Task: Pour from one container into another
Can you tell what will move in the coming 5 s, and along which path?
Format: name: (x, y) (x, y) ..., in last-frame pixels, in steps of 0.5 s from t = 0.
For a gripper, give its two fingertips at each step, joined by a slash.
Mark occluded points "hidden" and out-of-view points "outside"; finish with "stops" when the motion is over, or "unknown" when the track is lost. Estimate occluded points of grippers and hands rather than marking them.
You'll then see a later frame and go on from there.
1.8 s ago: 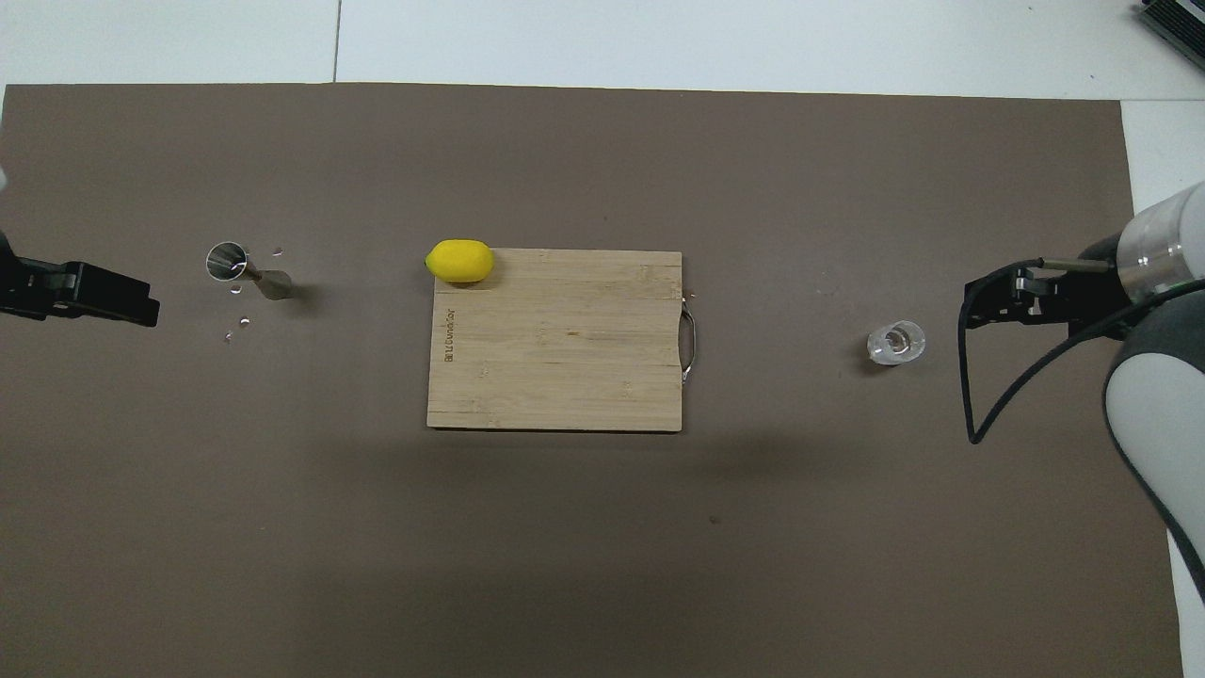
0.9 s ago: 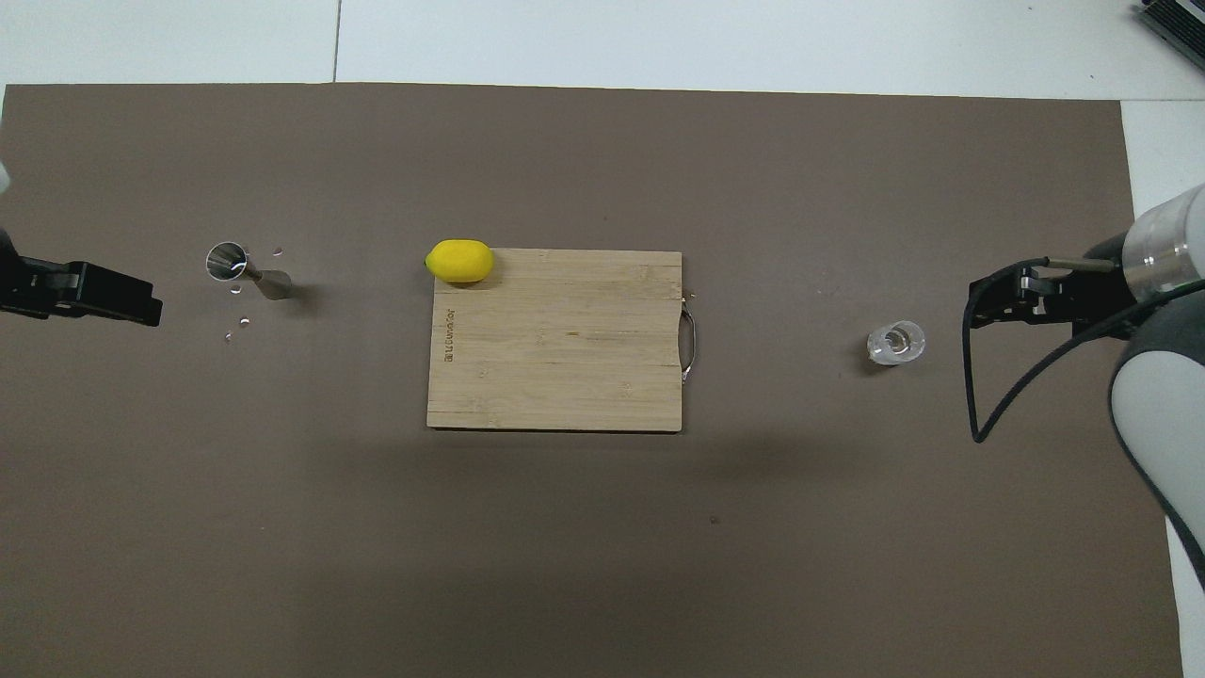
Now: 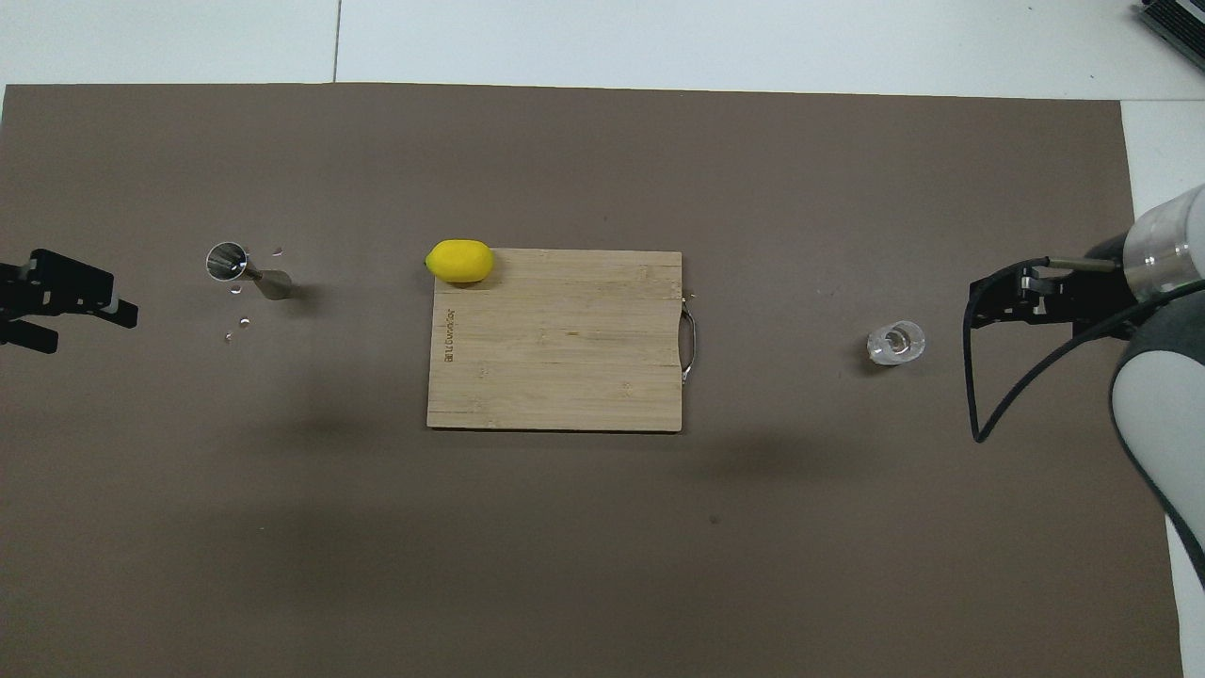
metal jigger: (248, 271) (248, 271) (248, 271) (248, 271) (248, 271) (248, 271) (248, 271) (248, 271) (255, 259) (350, 227) (502, 224)
robot's left gripper: (117, 314)/(45, 345) (126, 272)/(97, 351) (130, 246)/(145, 323) (170, 250)/(191, 315) (191, 239)/(216, 302) (210, 234)/(237, 295) (216, 239)/(240, 293) (224, 248)/(239, 280) (223, 238)/(238, 271) (339, 201)/(348, 242) (488, 196)/(500, 235)

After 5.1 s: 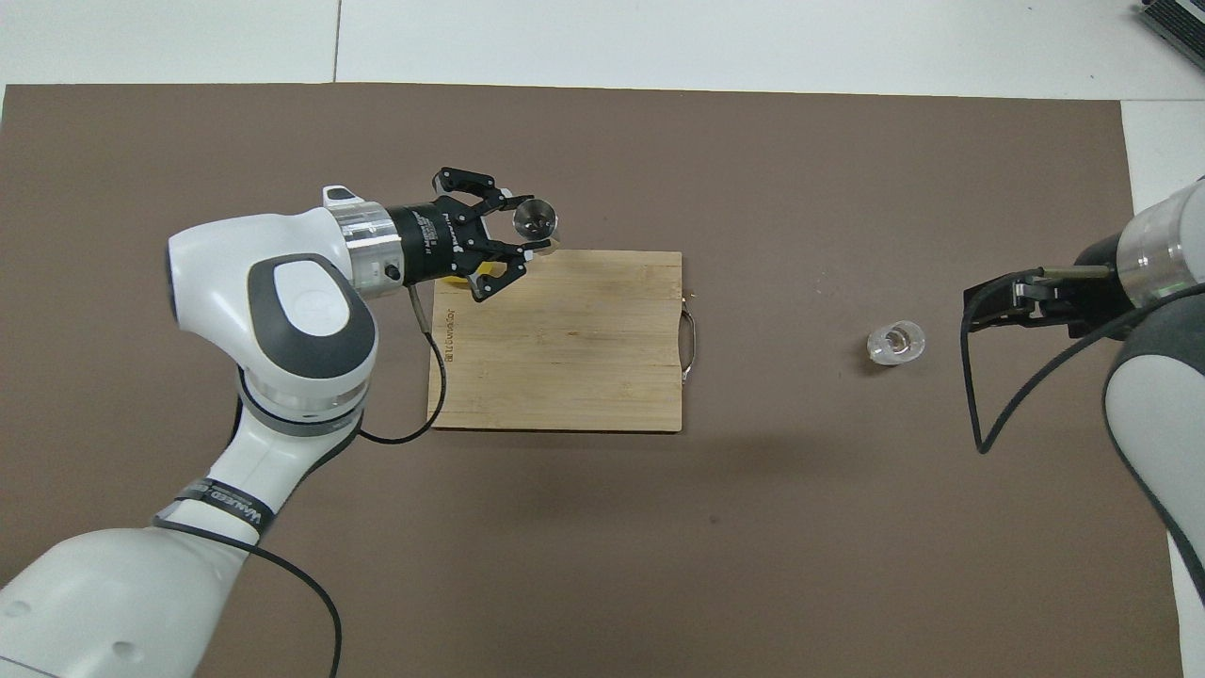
metal jigger: (539, 224) (614, 222) (624, 247) (628, 268) (625, 276) stops
robot's left gripper: (522, 201)/(535, 239) (596, 202)/(616, 236) (620, 223)/(638, 257) (617, 250)/(634, 283) (614, 254)/(631, 288) (610, 254)/(637, 319) (587, 260)/(601, 336) (409, 216)/(415, 296) (286, 158)/(287, 242) (272, 192)/(218, 255) (204, 279)/(111, 286)
robot's right gripper: (1069, 326)/(971, 321) (1070, 329)/(972, 323) (1072, 334)/(974, 328) (1074, 336)/(976, 326) (1071, 348)/(977, 310) (1058, 356)/(998, 279) (1029, 344)/(1004, 261) (991, 347)/(977, 275) (955, 369)/(942, 303) (931, 371)/(922, 307) (911, 376)/(904, 312)

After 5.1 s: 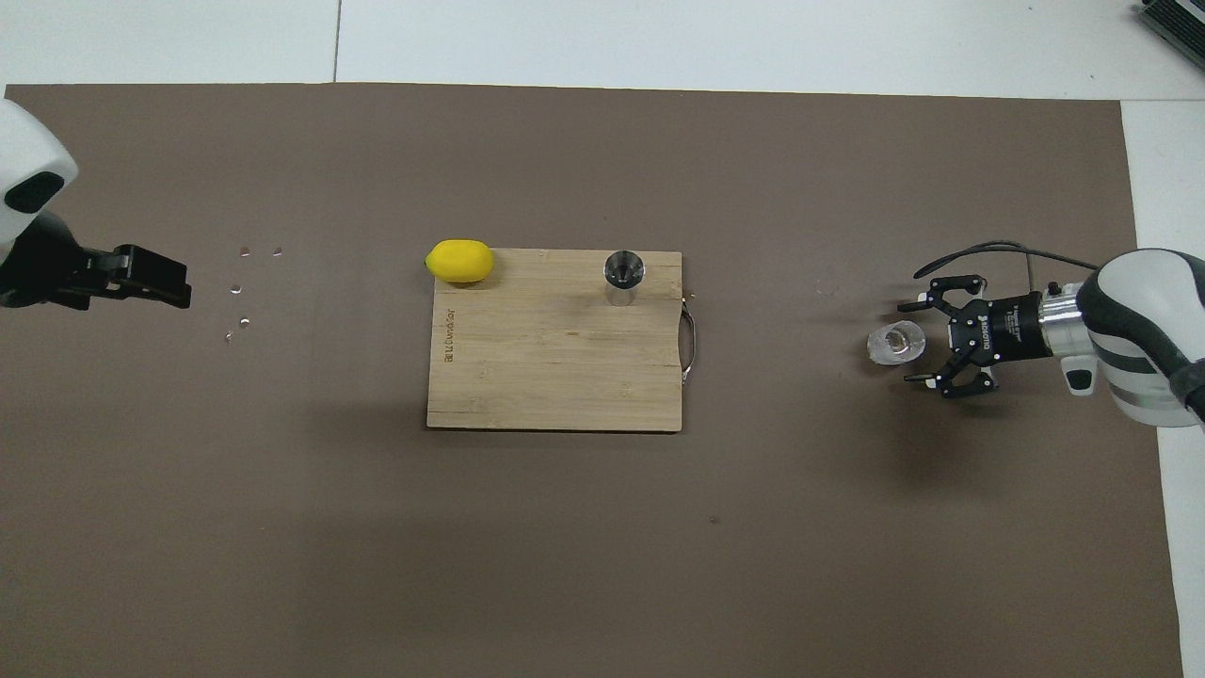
small clear glass: (896, 343) (896, 343) (892, 337) (869, 300) (845, 268) (777, 250) (709, 248) (673, 256) (661, 255) stops
robot's left gripper: (186, 289)/(92, 293) (144, 323)/(43, 315) (152, 329)/(52, 319) (159, 331)/(57, 326) (152, 330)/(50, 329) stops
robot's right gripper: (908, 376)/(901, 312) (900, 376)/(893, 315) (889, 358)/(887, 324) (869, 328)/(867, 292) (843, 291)/(843, 254) (785, 269)/(786, 231) (706, 273)/(705, 234) (680, 280)/(675, 241) (677, 279)/(670, 241) (679, 269)/(669, 231) (679, 269)/(666, 232)

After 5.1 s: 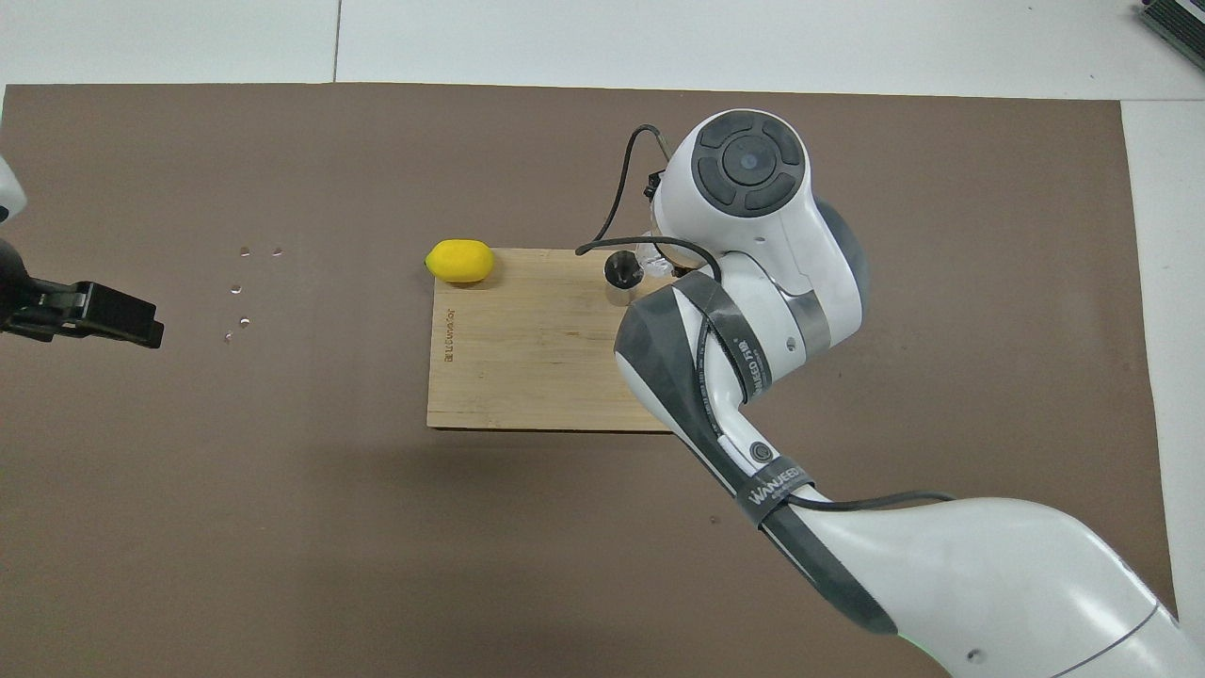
small clear glass: (655, 256) (650, 261) hidden hidden hidden (646, 265) (665, 251) (704, 232) (760, 241) (805, 271) (842, 291)
robot's right gripper: (679, 268)/(665, 231) (675, 266)/(659, 230) (674, 265)/(657, 229) (678, 270)/(661, 233) (676, 274)/(659, 238) (670, 276)/(655, 238) (676, 268)/(665, 229) (696, 251)/(690, 212) (764, 265)/(759, 229) (829, 303)/(823, 269) (874, 324)/(869, 291)

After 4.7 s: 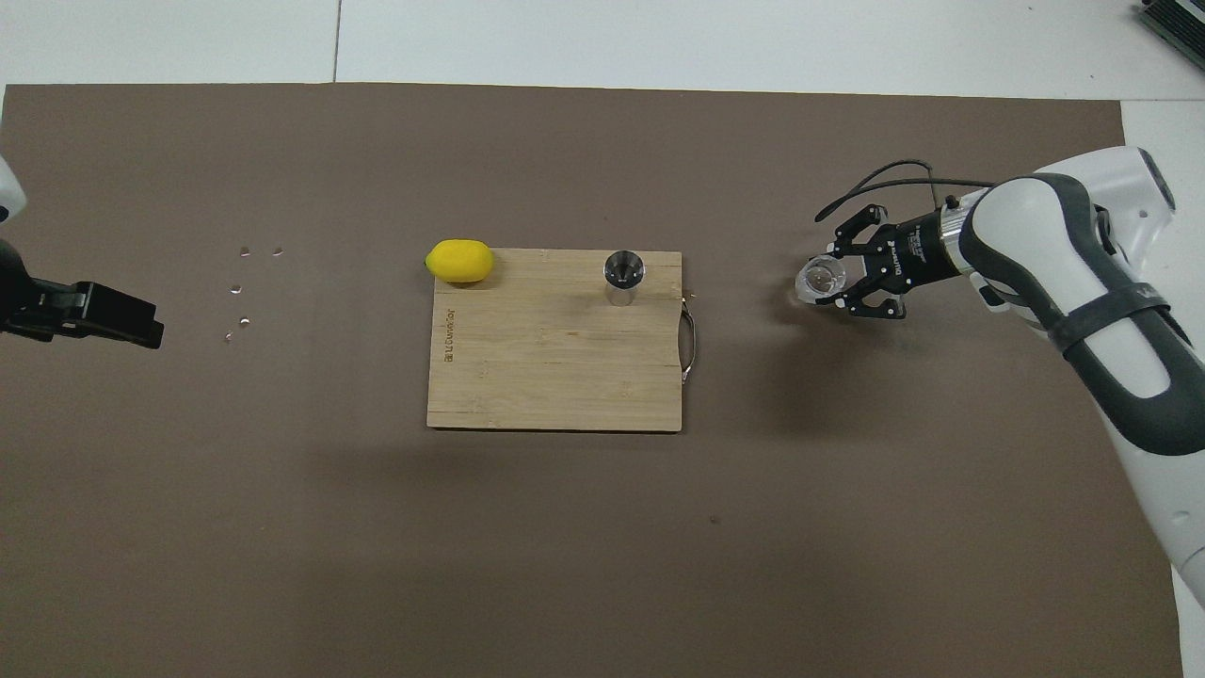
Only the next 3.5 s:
small clear glass: (819, 281) (852, 296) (886, 312) stops
robot's right gripper: (849, 310)/(844, 277) (878, 328)/(873, 294) (903, 341)/(889, 282) (965, 332)/(934, 268) (966, 330)/(903, 298) (969, 308)/(891, 287) (1064, 279)/(968, 257) (1075, 318)/(975, 307)

